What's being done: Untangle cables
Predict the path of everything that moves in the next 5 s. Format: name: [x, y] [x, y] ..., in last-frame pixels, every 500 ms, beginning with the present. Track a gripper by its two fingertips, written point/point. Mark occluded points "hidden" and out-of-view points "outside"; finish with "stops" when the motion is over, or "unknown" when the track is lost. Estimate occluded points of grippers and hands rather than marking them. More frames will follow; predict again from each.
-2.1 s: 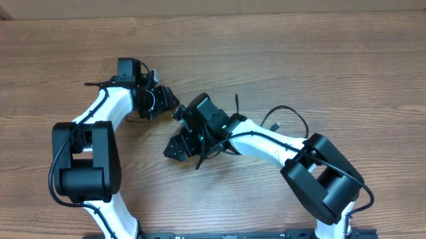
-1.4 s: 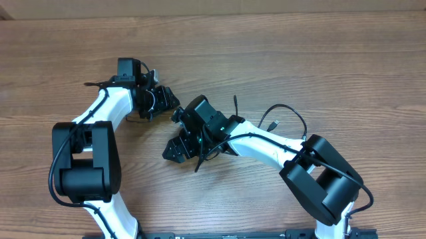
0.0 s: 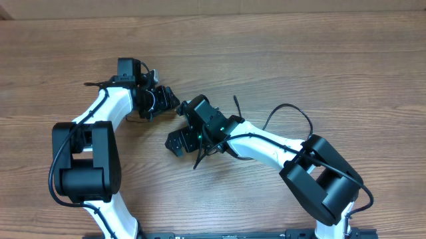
robot's left gripper: [165, 109]/[179, 102] [168, 108]/[177, 104] [177, 103]/[189, 99] [197, 107]/[203, 106] [194, 113]/[199, 113] [195, 113]/[195, 113] [191, 114]/[192, 114] [189, 112]/[192, 111] [183, 110]/[189, 110] [189, 116]/[196, 118] [184, 122]/[191, 122]
robot's right gripper: [170, 153]/[195, 140] [172, 150]/[197, 138] [189, 123]/[210, 119] [222, 120]/[242, 123] [232, 113]/[247, 117] [236, 110]/[236, 110] [221, 120]/[221, 120] [219, 123]/[219, 123] [209, 118]/[215, 118] stops

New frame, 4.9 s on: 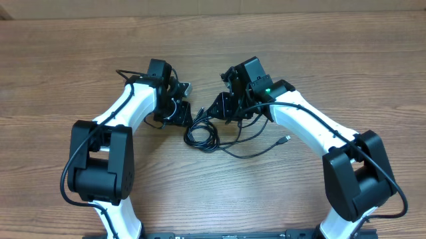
robot's left gripper: [184, 122]/[191, 122] [190, 123]/[191, 123] [189, 124]/[189, 124] [187, 120]/[187, 120] [187, 115]/[187, 115] [190, 114]/[190, 114] [195, 112]/[195, 112] [187, 113]/[191, 103] [162, 113]/[176, 92] [152, 106]/[165, 94] [143, 108]/[164, 91]
robot's right gripper: [211, 120]/[217, 120] [212, 120]/[218, 120] [214, 126]/[222, 125] [217, 132]/[225, 130] [199, 144]/[211, 136] [195, 144]/[214, 124] [203, 139]/[210, 131] [199, 147]/[208, 135] [200, 155]/[208, 135] [208, 158]/[215, 138] [205, 159]/[211, 136]

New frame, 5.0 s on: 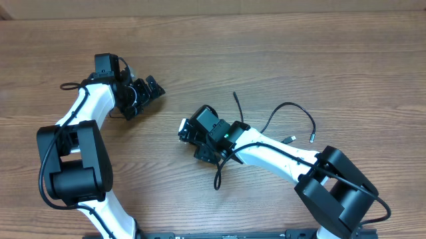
tangled black cables: [230, 130] [230, 130] [232, 131] [226, 135] [233, 121] [229, 116] [227, 114] stops
robot's left gripper: [143, 108]/[164, 91] [144, 106]/[164, 90] [150, 100]/[170, 87] [159, 95]/[174, 84] [166, 95]/[178, 84] [189, 93]/[197, 93] [192, 93]/[195, 95] [184, 91]/[188, 93] [199, 92]/[202, 95] [203, 93]/[207, 96] [205, 95]/[205, 95]
robot's right gripper: [205, 159]/[211, 136] [212, 163]/[212, 143] [212, 156]/[212, 155] [197, 153]/[197, 153] [210, 118]/[210, 118] [206, 106]/[206, 106] [209, 102]/[209, 102] stops

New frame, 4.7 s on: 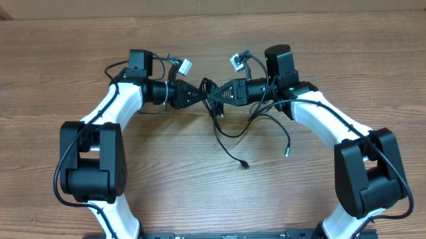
tangled black cables: [226, 113] [226, 113] [227, 116] [226, 116] [226, 116] [226, 116] [226, 116] [222, 116] [218, 117] [213, 121] [210, 125]
robot's left gripper: [205, 94]/[206, 95] [205, 95]/[205, 95] [200, 90]/[205, 92] [200, 91]/[205, 92] [201, 92]/[205, 93] [203, 94]/[208, 95] [211, 97]/[211, 97] [202, 97]/[202, 97] [196, 96]/[196, 96] [193, 97]/[193, 97] [198, 101]/[198, 101]
robot's right gripper: [211, 100]/[211, 100] [211, 100]/[211, 100] [210, 104]/[210, 104] [208, 105]/[208, 105] [207, 104]/[207, 104] [207, 104]/[207, 104] [208, 103]/[208, 103] [212, 111]/[213, 111] [214, 126]/[214, 126] [214, 110]/[219, 109] [205, 110]/[213, 110]

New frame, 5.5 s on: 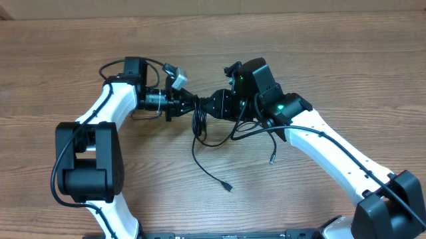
tangled black cables: [212, 127] [214, 128] [215, 129] [216, 129] [216, 129] [219, 127] [218, 125] [221, 120] [221, 120] [217, 121] [208, 121]
robot's left gripper: [204, 104]/[204, 104] [205, 104]/[205, 104] [205, 104]/[205, 105] [205, 104]/[205, 104] [205, 104]/[205, 104] [205, 104]/[205, 104] [205, 104]/[205, 104] [205, 104]/[205, 104] [205, 103]/[205, 104] [202, 100]/[202, 100] [177, 99]/[177, 99]
robot's right gripper: [204, 112]/[211, 113] [202, 120]/[209, 121] [221, 122]/[227, 123] [212, 113]/[220, 113] [211, 121]/[219, 121] [219, 119]/[225, 119] [217, 117]/[220, 117] [221, 102]/[221, 102] [226, 93]/[226, 93] [238, 95]/[238, 95] [253, 103]/[253, 103]

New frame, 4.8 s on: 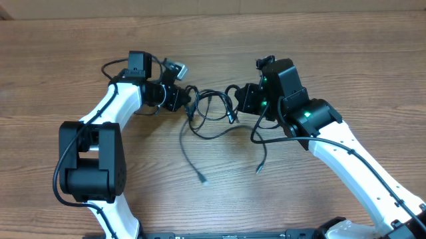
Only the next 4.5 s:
tangled black cables: [214, 121] [203, 122] [204, 124] [204, 124] [204, 124] [204, 124] [204, 126] [206, 129] [209, 130] [210, 132]
robot's left gripper: [188, 99]/[188, 99] [171, 99]/[171, 99] [160, 105]/[181, 105] [168, 99]/[186, 97] [185, 97]/[199, 96] [190, 99]/[191, 99] [194, 99]/[195, 99] [204, 102]/[204, 103] stops
robot's right gripper: [242, 98]/[242, 98] [264, 107]/[264, 107] [259, 108]/[262, 109] [259, 108]/[262, 109] [255, 110]/[259, 110] [246, 113]/[253, 114] [241, 114]/[248, 115] [230, 115]/[237, 118] [213, 115]/[221, 119] [216, 110]/[220, 113]

